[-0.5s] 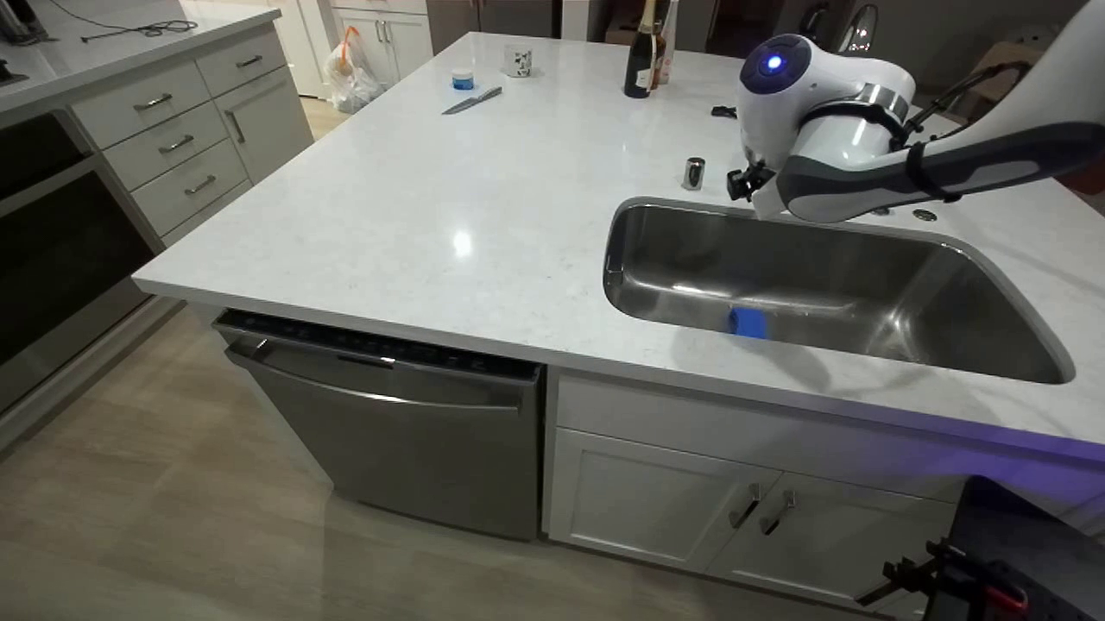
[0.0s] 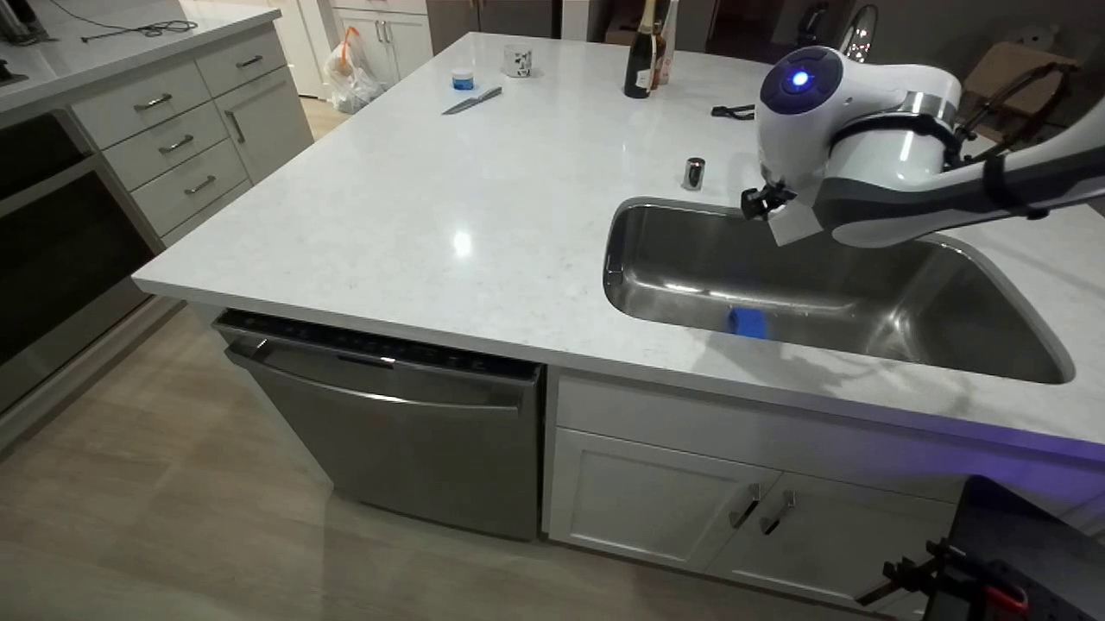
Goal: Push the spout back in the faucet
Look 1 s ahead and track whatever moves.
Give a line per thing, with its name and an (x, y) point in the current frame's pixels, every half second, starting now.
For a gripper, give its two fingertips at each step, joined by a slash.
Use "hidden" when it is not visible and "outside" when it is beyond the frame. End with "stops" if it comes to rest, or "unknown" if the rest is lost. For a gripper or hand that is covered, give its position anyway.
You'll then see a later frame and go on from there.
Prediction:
gripper: (822, 193)/(767, 216) (883, 193)/(817, 214) (938, 179)/(863, 197)

